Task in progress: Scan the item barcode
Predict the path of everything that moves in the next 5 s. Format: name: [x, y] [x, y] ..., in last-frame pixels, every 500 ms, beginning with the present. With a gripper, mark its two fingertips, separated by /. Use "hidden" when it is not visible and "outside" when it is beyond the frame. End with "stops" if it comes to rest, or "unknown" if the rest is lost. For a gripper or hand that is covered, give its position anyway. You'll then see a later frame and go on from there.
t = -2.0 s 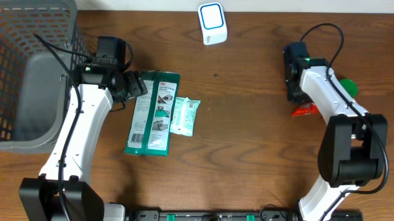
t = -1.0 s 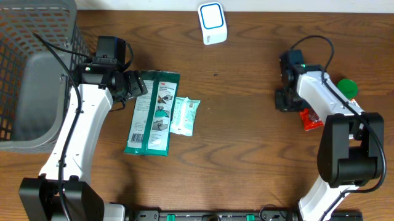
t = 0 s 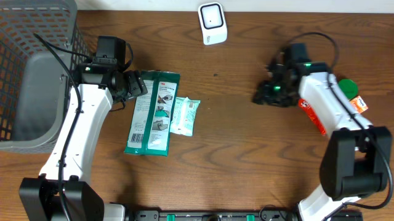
small mint wipes pack: [184, 116] [184, 116] [184, 116] [188, 116] [210, 112] [227, 107] [217, 110] stops
robot's right gripper: [253, 100]/[267, 102] [193, 103]/[213, 106] [183, 110]/[197, 114] [186, 120]/[191, 122] [219, 114]/[226, 113] [230, 96]/[247, 93] [218, 116]/[231, 110] [220, 112]/[230, 107] [218, 113]/[229, 108] [220, 115]/[231, 111] [226, 112]/[226, 112]

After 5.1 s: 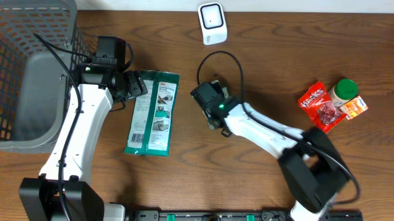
small mint wipes pack: [219, 107] [213, 80] [211, 33] [204, 4] [206, 6] [205, 11] [204, 15] [206, 15] [216, 11] [235, 24] [280, 71]
robot's right gripper: [223, 111]/[223, 111] [212, 92]/[212, 92] [208, 26]/[208, 26] outside outside [209, 11]/[209, 11] [208, 16]/[208, 16] [209, 17]/[209, 17] [219, 10]/[219, 10] [233, 18]/[233, 18] [286, 80]/[286, 80]

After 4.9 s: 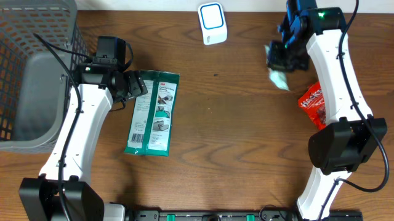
small mint wipes pack: [277, 68] [294, 84] [311, 100] [315, 102] stops
large green 3M package: [153, 113] [153, 113] [153, 113] [153, 113] [153, 113] [153, 113] [153, 113] [161, 110] [174, 109] [175, 108] [177, 108]
robot's left gripper: [112, 97]/[138, 88] [111, 97]/[138, 88] [111, 97]/[138, 88] [112, 97]/[138, 88] [112, 97]/[138, 88] [126, 105]/[127, 104] [131, 127]/[133, 126] [148, 131]/[150, 130] [155, 124]/[161, 123] [155, 119]/[161, 118] [158, 119]/[164, 118]
robot's right gripper: [276, 71]/[276, 71] [310, 94]/[310, 94] [309, 107]/[327, 106] [286, 98]/[311, 99] [250, 87]/[275, 93] [220, 90]/[245, 94] [202, 104]/[224, 106] [199, 113]/[221, 114] [194, 112]/[214, 108] [191, 110]/[208, 105] [185, 118]/[197, 117]

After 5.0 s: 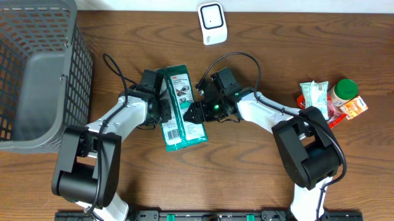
large green 3M package: [177, 108] [183, 111] [188, 100] [194, 85] [209, 58] [204, 15] [195, 11] [185, 7] [185, 5] [190, 3] hidden
robot's left gripper: [158, 119]/[164, 118] [167, 122]/[173, 122] [164, 125]/[171, 124] [129, 105]/[140, 101] [119, 113]/[143, 105] stops
robot's right gripper: [185, 118]/[197, 117] [182, 122]/[188, 121] [187, 121]/[187, 121] [200, 100]/[200, 100] [219, 84]/[219, 84] [232, 43]/[233, 42] [208, 13]/[208, 13] [197, 7]/[197, 7] [202, 7]/[202, 7] [203, 2]/[203, 2] [213, 11]/[213, 11]

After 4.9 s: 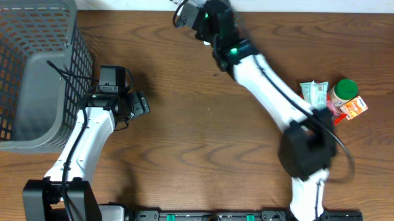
large green 3M package: hidden [252, 54] [275, 88] [273, 95] stops
robot's right gripper: [206, 9]/[206, 9] [262, 74]/[262, 74] [277, 102]/[277, 102] [269, 109]/[297, 107] [269, 101]/[299, 98] [269, 101]/[299, 98] [268, 98]/[298, 95] [292, 87]/[333, 82] [317, 144]/[366, 139] [310, 134]/[356, 130] [294, 121]/[336, 116]

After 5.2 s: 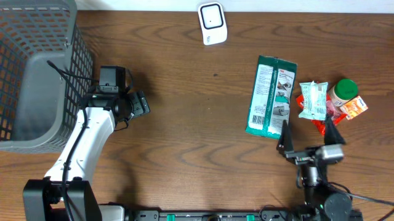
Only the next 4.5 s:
robot's left gripper: [119, 114]/[143, 105] [119, 114]/[143, 105] [119, 114]/[143, 105] [119, 113]/[143, 105] [94, 101]/[123, 92] [84, 135]/[115, 128] [86, 126]/[115, 123] [96, 116]/[123, 115] [109, 127]/[133, 123] [107, 125]/[135, 125]
robot's right gripper: [285, 121]/[323, 116] [279, 127]/[313, 124] stops

